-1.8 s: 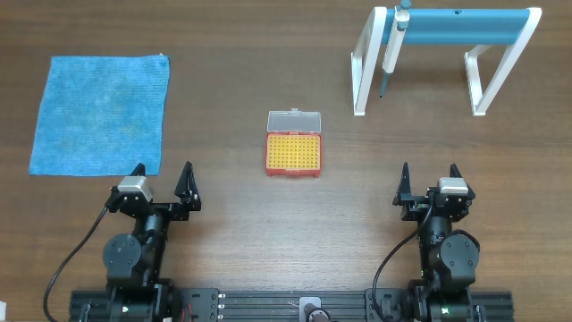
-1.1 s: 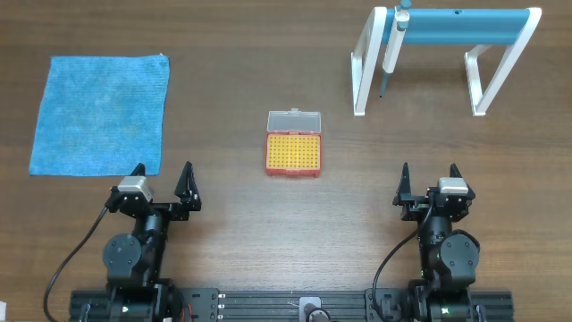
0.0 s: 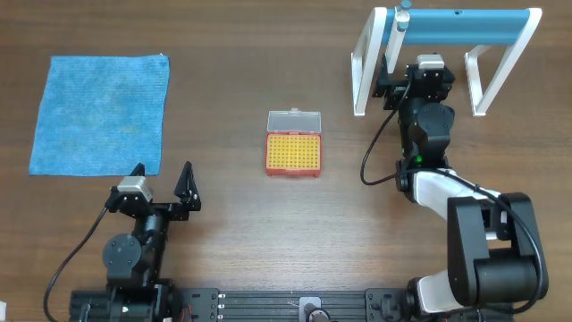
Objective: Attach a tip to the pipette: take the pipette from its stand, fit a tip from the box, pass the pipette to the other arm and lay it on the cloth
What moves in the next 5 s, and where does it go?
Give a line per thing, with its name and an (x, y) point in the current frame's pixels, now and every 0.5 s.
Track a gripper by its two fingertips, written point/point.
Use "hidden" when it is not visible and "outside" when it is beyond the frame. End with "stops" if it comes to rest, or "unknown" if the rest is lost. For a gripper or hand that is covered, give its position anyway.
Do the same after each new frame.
white and blue pipette: (395, 45) (400, 42) (405, 40) (384, 53) (284, 112) (283, 106) (280, 108) (282, 109) (286, 102) (287, 122) (280, 145)
yellow pipette tip: (287, 146) (287, 146) (287, 146) (287, 146) hidden hidden hidden hidden hidden (293, 220) (282, 229)
left gripper: (141, 164)/(189, 162) (141, 164)/(189, 162) (141, 164)/(189, 162) (141, 164)/(189, 162) (141, 164)/(189, 162) (141, 164)/(189, 162) (141, 164)/(189, 162) (141, 164)/(189, 162) (141, 164)/(189, 162) (141, 164)/(189, 162) (185, 172)/(206, 172)
right gripper: (384, 54)/(437, 55) (388, 50)/(429, 51) (392, 45)/(421, 47) (370, 57)/(390, 58) (271, 117)/(291, 111) (271, 112)/(291, 106) (269, 114)/(288, 109) (270, 114)/(289, 109) (271, 105)/(294, 100) (272, 131)/(285, 131) (266, 156)/(271, 159)

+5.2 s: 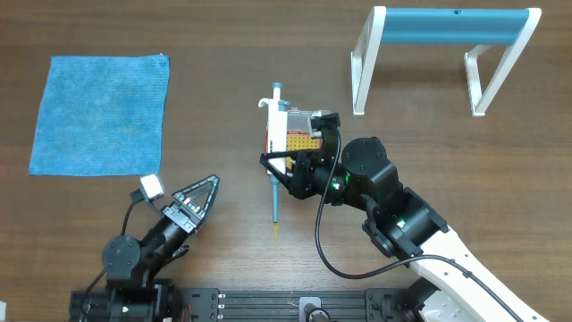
white and blue pipette: (276, 148) (273, 150) (193, 129) (113, 107) (33, 86) (88, 92) (101, 94) (100, 96) stops
yellow pipette tip: (275, 235) (274, 237) (201, 213) (128, 189) (55, 165) hidden hidden hidden hidden (91, 160) (91, 160)
left gripper: (214, 177)/(218, 178) (248, 117)/(251, 114) (173, 103)/(181, 99) (98, 88)/(111, 85) (23, 73)/(40, 71) (81, 77)/(98, 77) (93, 78)/(111, 79) (89, 119)/(126, 119) (83, 170)/(143, 169) (78, 221)/(161, 220) (106, 197)/(178, 200)
right gripper: (261, 157)/(266, 161) (257, 160)/(264, 163) (265, 158)/(276, 160) (273, 156)/(289, 158) (281, 154)/(301, 156) (284, 145)/(306, 151) (285, 143)/(307, 150) (312, 164)/(341, 163) (347, 190)/(385, 179) (381, 217)/(428, 195) (388, 226)/(436, 203)

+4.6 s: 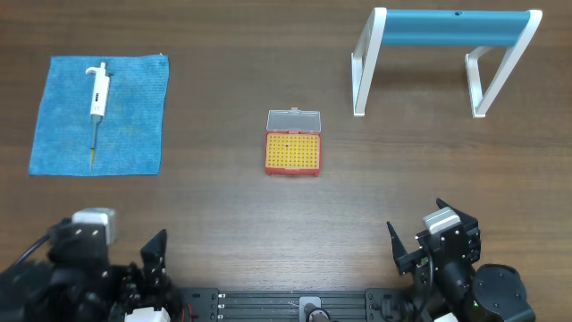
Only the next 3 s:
left gripper: (77, 231)/(164, 230) (114, 188)/(181, 193) (143, 154)/(195, 163) (146, 157)/(197, 166) stops
right gripper: (388, 222)/(437, 199) (388, 227)/(436, 204) (392, 225)/(441, 204) (415, 192)/(471, 183) (423, 170)/(479, 168) (407, 164)/(456, 162) (407, 164)/(456, 162)

